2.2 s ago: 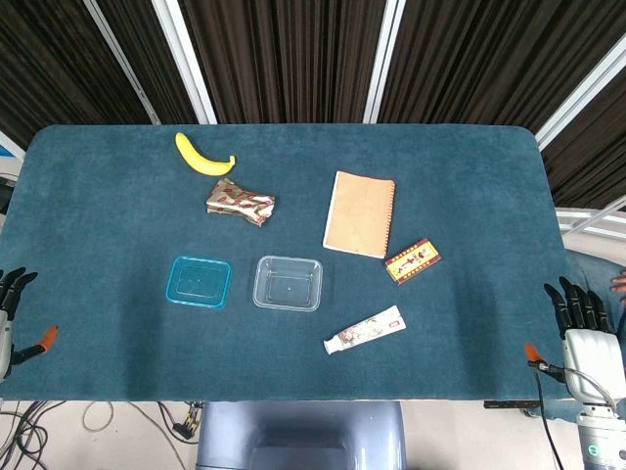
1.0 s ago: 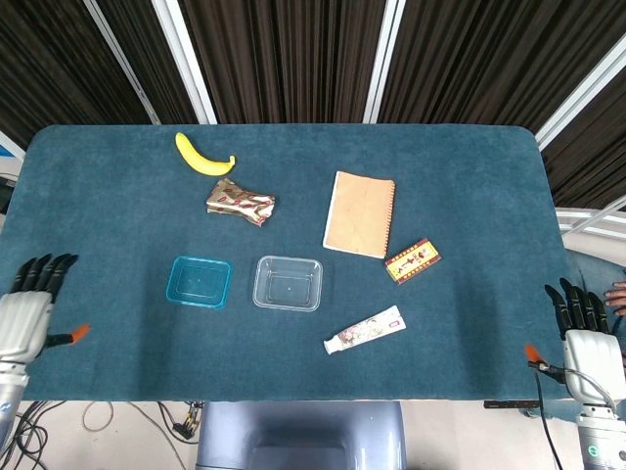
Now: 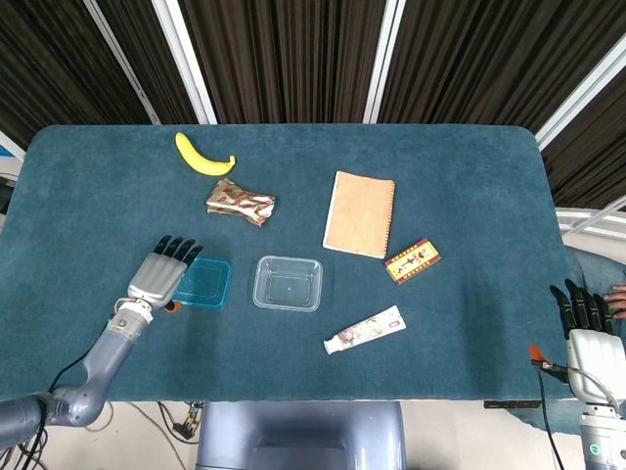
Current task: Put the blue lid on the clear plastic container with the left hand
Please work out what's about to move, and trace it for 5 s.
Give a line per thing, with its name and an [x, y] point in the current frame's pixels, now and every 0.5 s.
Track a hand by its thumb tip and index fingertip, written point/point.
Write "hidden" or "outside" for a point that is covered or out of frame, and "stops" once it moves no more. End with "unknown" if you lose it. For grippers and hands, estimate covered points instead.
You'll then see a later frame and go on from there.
blue plastic lid: [199, 282] [199, 282] [199, 282] [199, 282] [199, 282] [196, 278] [210, 272] [238, 267] [271, 275] [285, 278] [289, 282]
left robot hand: [180, 305]/[202, 247] [191, 308]/[214, 251] [196, 310]/[220, 255] [198, 309]/[222, 255] [198, 309]/[220, 255] [194, 305]/[216, 251] [208, 300]/[231, 243] [236, 298]/[259, 237] [269, 305]/[291, 244] [283, 306]/[306, 247] [286, 309]/[309, 251]

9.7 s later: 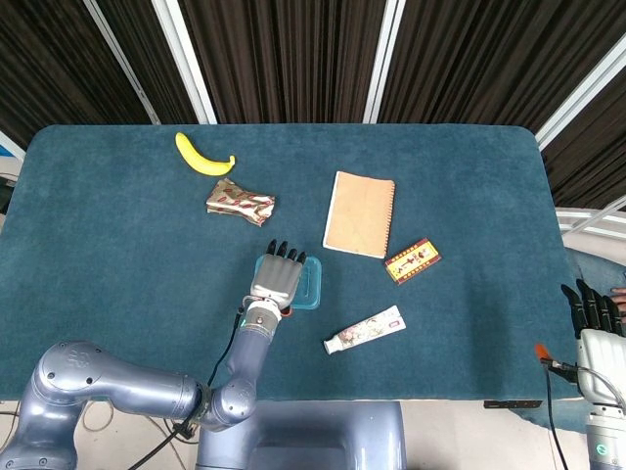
left robot hand: [291, 311]/[304, 253] [291, 312]/[305, 253] [289, 312]/[304, 252] [284, 310]/[303, 248] [288, 288]/[300, 252] [295, 266]/[301, 258] [303, 263]/[309, 261] [309, 264]/[315, 263] [313, 266]/[318, 266] [315, 267]/[320, 267] [317, 267]/[323, 268]

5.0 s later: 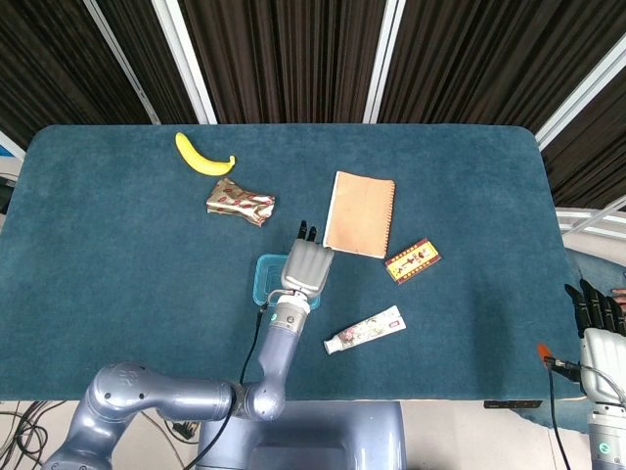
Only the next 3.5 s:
left robot hand: [317, 267]/[323, 268] [304, 283]/[309, 282] [307, 294]/[312, 294] [309, 299]/[314, 299] [312, 302]/[317, 303] [313, 303]/[318, 303] [304, 281]/[315, 264] [174, 272]/[175, 221]

